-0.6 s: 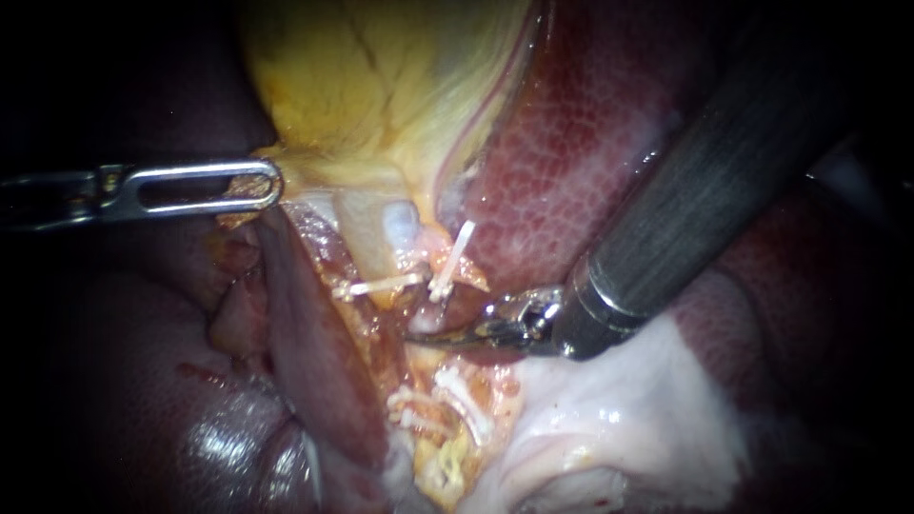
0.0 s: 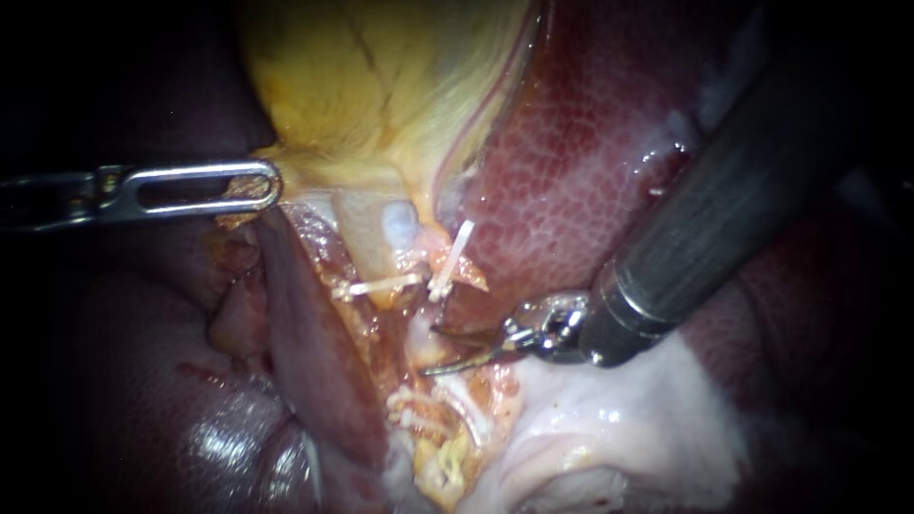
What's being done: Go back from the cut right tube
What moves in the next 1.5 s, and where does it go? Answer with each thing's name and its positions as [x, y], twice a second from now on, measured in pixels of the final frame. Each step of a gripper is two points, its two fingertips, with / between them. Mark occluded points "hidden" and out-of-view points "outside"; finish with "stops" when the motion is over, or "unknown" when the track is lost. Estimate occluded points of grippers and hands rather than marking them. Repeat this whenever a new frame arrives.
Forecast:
yellow gallbladder: [388, 111] [388, 111] [388, 111] [410, 117]
left gripper (fenestrated forceps): [281, 181]/[278, 188] [281, 181]/[278, 188] [283, 184]/[280, 191] [357, 226]/[354, 234]
right gripper (curved scissors): [433, 330]/[420, 373] [457, 343]/[458, 393] [576, 234]/[576, 301] [564, 237]/[567, 308]

